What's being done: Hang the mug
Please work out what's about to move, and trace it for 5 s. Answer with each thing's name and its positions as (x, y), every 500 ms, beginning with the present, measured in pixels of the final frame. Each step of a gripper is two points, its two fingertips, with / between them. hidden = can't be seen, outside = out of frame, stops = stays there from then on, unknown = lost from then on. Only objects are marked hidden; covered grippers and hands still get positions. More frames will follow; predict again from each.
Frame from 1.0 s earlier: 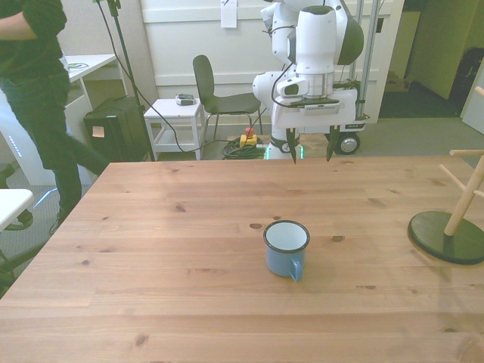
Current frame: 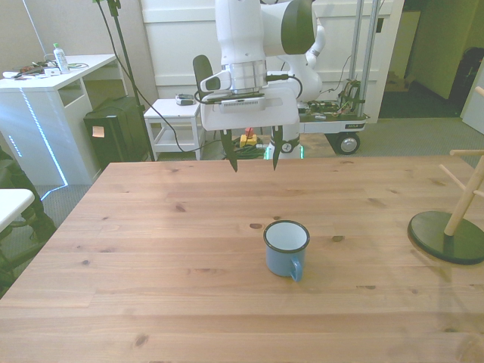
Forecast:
blue enamel mug: (287, 250) (287, 250) (287, 250) (287, 250) (287, 250) (287, 250) (287, 250) (287, 250) (287, 249) (286, 245) (315, 197)
robot gripper: (236, 172)/(275, 170) (232, 193)/(272, 192) (229, 214)/(270, 213) (228, 233)/(270, 233) (240, 243)/(284, 243) (245, 252)/(288, 251) (249, 255)/(286, 254) (257, 255)/(278, 254) (263, 254)/(271, 253) (265, 250)/(268, 250) (293, 203)/(297, 203)

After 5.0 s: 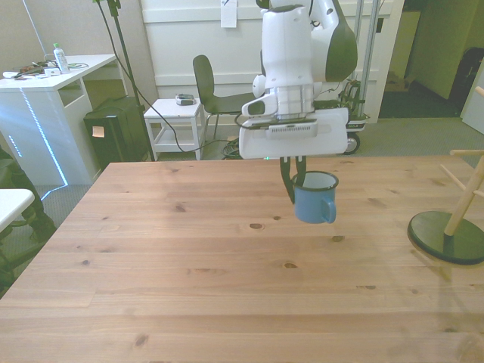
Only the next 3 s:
blue enamel mug: (315, 197) (357, 163) (379, 157) (400, 152) (422, 147) (434, 152) (441, 157)
robot gripper: (293, 203)/(297, 203) (335, 169)/(340, 168) (356, 163)/(360, 163) (376, 158)/(381, 157) (397, 153)/(402, 152) (408, 158)/(414, 157) (414, 163)/(420, 162)

